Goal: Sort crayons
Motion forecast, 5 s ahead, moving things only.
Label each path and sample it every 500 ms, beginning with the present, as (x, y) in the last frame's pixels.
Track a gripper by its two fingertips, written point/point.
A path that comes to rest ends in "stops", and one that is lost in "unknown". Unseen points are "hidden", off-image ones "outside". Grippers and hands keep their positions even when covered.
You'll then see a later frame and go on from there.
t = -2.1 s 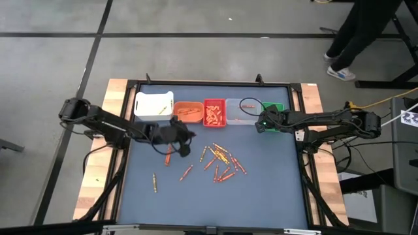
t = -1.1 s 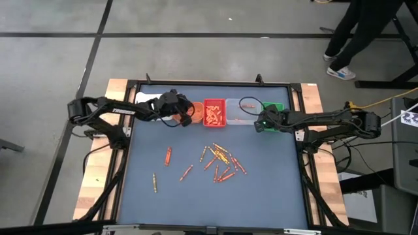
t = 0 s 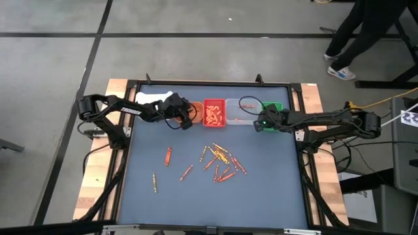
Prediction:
red crayon: (186, 172) (186, 172) (186, 172) (186, 172) (186, 172) (186, 172) (186, 172) (186, 172) (187, 171) (191, 165) (197, 156)
robot's left gripper: (191, 108)/(193, 111) (194, 106)/(196, 110) (203, 123)/(204, 128) (198, 154)/(198, 159) (190, 166)/(190, 170) (187, 168)/(188, 172) (187, 169)/(188, 173) (187, 172)/(187, 176) (186, 169)/(187, 172) (187, 169)/(187, 169) (195, 160)/(195, 161)

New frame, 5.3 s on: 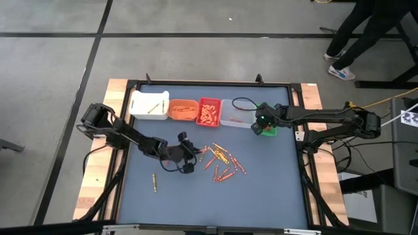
red crayon: (201, 151) (216, 126) (230, 111) (235, 110) (232, 112) stops
robot's left gripper: (201, 150)/(201, 151) (212, 125)/(213, 125) (232, 109)/(232, 109) (235, 110)/(235, 110) (233, 108)/(234, 111) stops
robot's right gripper: (258, 120)/(262, 117) (264, 118)/(268, 115) (272, 116)/(276, 113) (269, 118)/(273, 115) (256, 123)/(259, 119) (250, 136)/(252, 132) (244, 154)/(246, 149) (243, 168)/(244, 163) (241, 170)/(242, 165) (241, 169)/(242, 164) (241, 165)/(241, 165)

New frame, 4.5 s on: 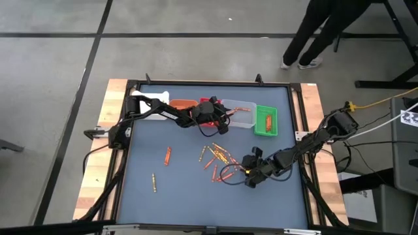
red crayon: (239, 165) (238, 166) (239, 165) (241, 152) (242, 134) (243, 117) (244, 115) (244, 116) stops
robot's left gripper: (232, 110)/(233, 114) (232, 110)/(233, 114) (231, 112)/(232, 116) (217, 124)/(217, 128) (215, 143)/(214, 147) (212, 145)/(212, 150) (211, 145)/(211, 150) (196, 148)/(196, 152) (181, 154)/(183, 158) (169, 172)/(172, 175) (157, 178)/(161, 180)
robot's right gripper: (241, 169)/(242, 164) (241, 165)/(241, 165) (243, 165)/(243, 165) (245, 153)/(245, 152) (246, 125)/(246, 124) (249, 118)/(249, 117) (250, 114)/(250, 113) stops

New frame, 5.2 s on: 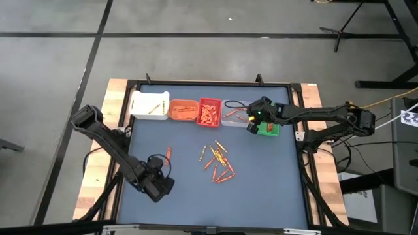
robot's left gripper: (155, 179)/(159, 181) (155, 180)/(159, 181) (152, 182)/(156, 183) (153, 183)/(156, 185) (157, 183)/(157, 183) (157, 182)/(157, 182) (158, 181)/(159, 182) (171, 169)/(171, 169) (173, 149)/(174, 149) (158, 114)/(158, 114) (154, 104)/(155, 104)
robot's right gripper: (249, 115)/(250, 112) (249, 115)/(250, 112) (249, 115)/(251, 113) (249, 116)/(251, 113) (249, 115)/(251, 112) (256, 114)/(258, 111) (253, 112)/(255, 109) (244, 119)/(245, 116) (238, 126)/(238, 123) (237, 126)/(238, 123) (232, 139)/(232, 136)

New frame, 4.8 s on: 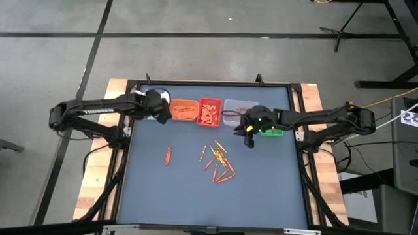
yellow crayon: (221, 146) (221, 146) (221, 146) (221, 146) (221, 146) (221, 147) (220, 148) (219, 149) (212, 147) (204, 144) (198, 142)
red crayon: (229, 166) (229, 166) (229, 166) (229, 166) (229, 166) (229, 166) (229, 166) (231, 166) (237, 165) (243, 164) (245, 164)
robot's left gripper: (154, 105)/(155, 105) (153, 102)/(154, 102) (152, 102)/(155, 103) (153, 102)/(156, 103) (153, 102)/(156, 103) (153, 102)/(156, 103) (153, 102)/(156, 103) (154, 102)/(157, 103) (174, 101)/(177, 102) (191, 123)/(191, 127) (192, 140)/(191, 144)
robot's right gripper: (234, 135)/(234, 131) (232, 145)/(233, 142) (231, 153)/(231, 149) (224, 151)/(225, 147) (224, 151)/(225, 148) (224, 151)/(225, 148) (224, 152)/(225, 148) (224, 150)/(224, 149) (224, 149)/(224, 149) (212, 144)/(212, 144) (202, 142)/(203, 142)

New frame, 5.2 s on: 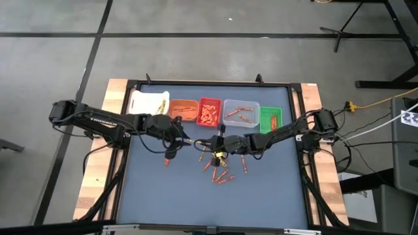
yellow crayon: (197, 142) (197, 141) (197, 141) (197, 140) (196, 137) (182, 115) (169, 105) (164, 100) (162, 102) stops
robot's left gripper: (192, 140)/(191, 144) (193, 139)/(192, 143) (193, 140)/(192, 141) (193, 139)/(193, 140) (192, 136)/(192, 136) (184, 113)/(184, 114) (165, 108)/(166, 108) (163, 100)/(163, 101) (157, 103)/(158, 103) (157, 106)/(157, 106) (157, 106)/(159, 109)
robot's right gripper: (201, 142)/(201, 141) (201, 142)/(201, 141) (201, 142)/(201, 141) (201, 142)/(201, 141) (206, 146)/(207, 140) (214, 148)/(215, 142) stops

